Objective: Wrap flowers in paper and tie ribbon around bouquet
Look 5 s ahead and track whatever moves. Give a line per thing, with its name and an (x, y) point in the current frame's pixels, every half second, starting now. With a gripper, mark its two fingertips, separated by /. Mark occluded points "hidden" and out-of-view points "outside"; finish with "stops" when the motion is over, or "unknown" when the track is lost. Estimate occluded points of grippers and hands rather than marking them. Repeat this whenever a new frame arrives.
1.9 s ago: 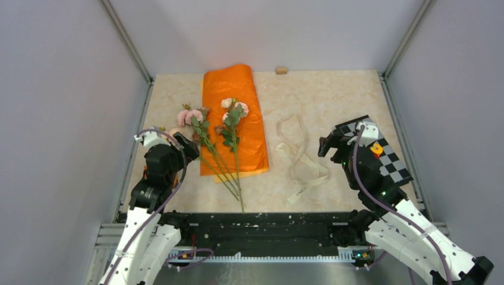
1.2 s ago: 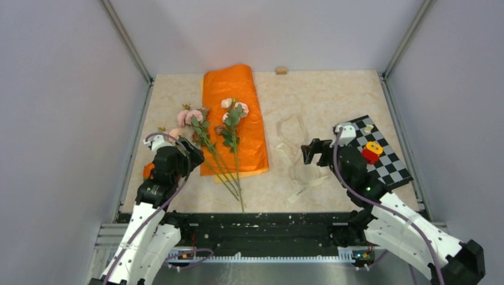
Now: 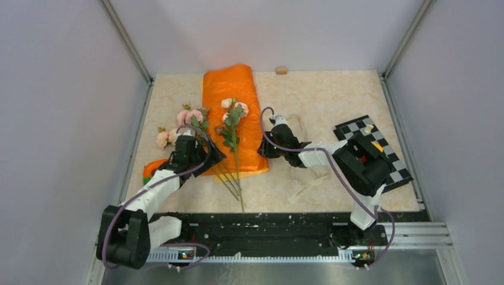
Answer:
orange wrapping paper: (233, 123) (234, 124) (239, 124) (250, 124) (252, 124) stops
cream ribbon: (300, 157) (300, 157) (300, 158) (301, 159) (302, 159) (302, 159) (302, 158) (310, 147) (345, 102) (356, 100) (358, 99)
pink flower stem: (203, 139) (203, 139) (198, 136) (181, 128) (177, 127) stops
thin cream rose: (232, 140) (232, 141) (224, 141) (194, 136) (187, 135) stops
leafy peach flower stem: (235, 139) (236, 140) (224, 139) (196, 137) (190, 137) stops
twin-bloom peach flower stem: (190, 156) (190, 156) (185, 155) (174, 154) stops
rust-brown flower stem: (214, 146) (214, 146) (207, 144) (183, 139) (178, 138) stops
robot's left gripper: (209, 167)/(225, 156) (221, 155)/(241, 149) (214, 151)/(221, 150) (186, 141)/(192, 139) (188, 129)/(209, 125) (220, 143)/(239, 140) (216, 153)/(235, 148) (211, 154)/(231, 148) (206, 160)/(226, 153) (213, 166)/(231, 157) (224, 158)/(239, 149)
robot's right gripper: (258, 151)/(263, 151) (261, 153)/(261, 153) (268, 155)/(268, 155) (277, 155)/(278, 155) (279, 144)/(294, 144) (299, 151)/(320, 150) (290, 152)/(307, 150) (314, 117)/(314, 117) (365, 83)/(369, 85) (309, 103)/(329, 107) (278, 151)/(291, 152)

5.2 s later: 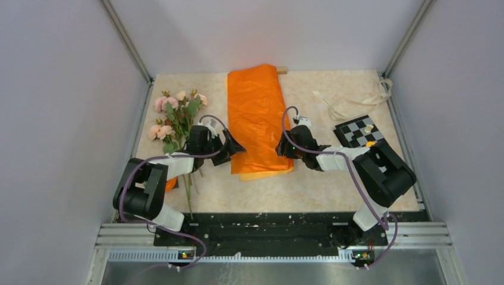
orange wrapping paper: (258, 123) (257, 122) (256, 123) (256, 123) (254, 123) (245, 127) (251, 122) (262, 115) (263, 118) (265, 122) (265, 124)
robot's left gripper: (232, 158)/(245, 150) (244, 157)/(252, 149) (235, 154)/(246, 148) (237, 150)/(250, 147) (235, 151)/(235, 151) (242, 139)/(242, 139) (295, 109)/(295, 109) (309, 111)/(325, 123) (275, 111)/(295, 118) (208, 137)/(228, 130) (209, 154)/(227, 144)
robot's right gripper: (277, 149)/(287, 151) (276, 147)/(284, 148) (275, 146)/(284, 148) (274, 145)/(283, 147) (273, 147)/(288, 149) (293, 146)/(313, 149) (313, 152)/(334, 159) (322, 158)/(343, 165) (310, 158)/(330, 166) (305, 157)/(323, 166) (306, 159)/(322, 170)

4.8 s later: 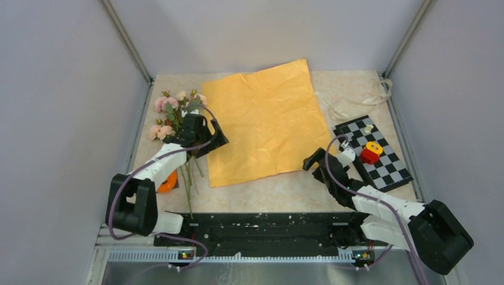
orange wrapping paper: (265, 124) (265, 124) (269, 123) (268, 127) (261, 139) (261, 140) (265, 140) stops
robot's left gripper: (209, 150)/(227, 141) (204, 156)/(222, 145) (216, 153)/(223, 149) (224, 160)/(224, 160) (232, 184)/(232, 184) (233, 190)/(244, 182) (219, 171)/(239, 160) (186, 151)/(203, 137) (178, 136)/(187, 126) (181, 137)/(185, 132) (183, 135)/(183, 135)
robot's right gripper: (306, 160)/(323, 170) (306, 156)/(322, 168) (306, 155)/(322, 167) (305, 152)/(323, 163) (305, 141)/(325, 150) (307, 123)/(326, 130) (330, 109)/(353, 118) (310, 136)/(329, 139) (309, 133)/(327, 134) (313, 131)/(332, 133) (314, 133)/(333, 136)

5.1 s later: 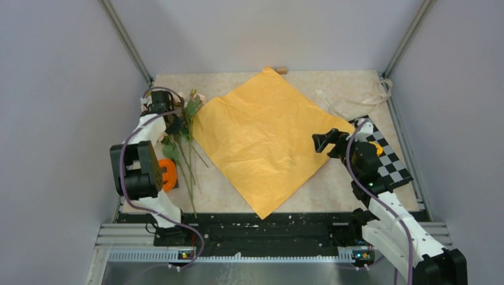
pink flower stem: (172, 123) (182, 79) (255, 89) (272, 99) (274, 107) stops
thin cream rose: (187, 135) (187, 135) (187, 135) (187, 135) (187, 135) (187, 135) (187, 135) (187, 135) (187, 135) (186, 128) (184, 115)
robot's left gripper: (179, 130)/(179, 130) (195, 97)/(195, 96) (263, 102)/(264, 101) (273, 115)/(274, 115) (264, 119)/(280, 112) (226, 114)/(246, 108) (182, 141)/(195, 132) (191, 141)/(196, 138) (191, 144)/(196, 141) (193, 145)/(193, 145) (187, 124)/(187, 124)

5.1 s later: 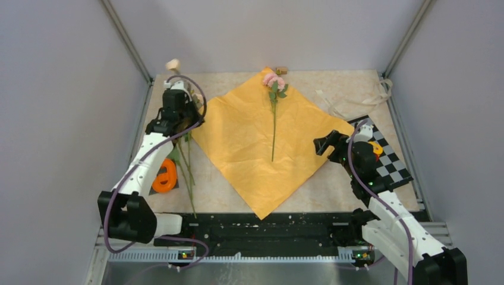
thin cream rose: (184, 112) (251, 99) (264, 106) stops
leafy peach flower stem: (190, 137) (190, 137) (190, 137) (190, 137) (190, 137) (190, 137) (190, 137) (189, 135) (183, 129) (202, 115) (230, 99)
robot's left gripper: (202, 118)/(202, 118) (261, 102)/(261, 102) (266, 112)/(266, 112) (256, 114)/(273, 109) (200, 125)/(220, 118) (183, 150)/(197, 144) (185, 150)/(193, 147) (187, 148)/(190, 147) (188, 148)/(188, 148) (174, 129)/(174, 129) (215, 106)/(215, 106)

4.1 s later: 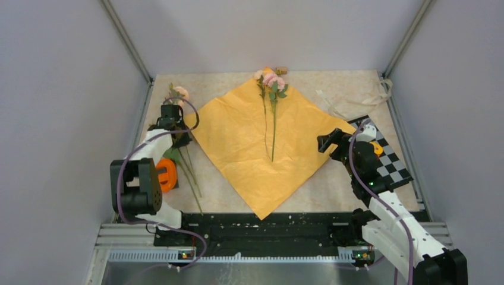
leafy peach flower stem: (182, 128) (209, 111) (237, 95) (258, 88) (264, 97) (257, 110) stops
robot's left gripper: (186, 143)/(186, 143) (173, 123)/(173, 123) (231, 105)/(231, 105) (259, 103)/(259, 103) (264, 109)/(264, 109) (261, 116)/(269, 114) (239, 111)/(259, 108) (181, 155)/(200, 142) (176, 147)/(191, 134) (175, 146)/(183, 139) (174, 146)/(182, 140)

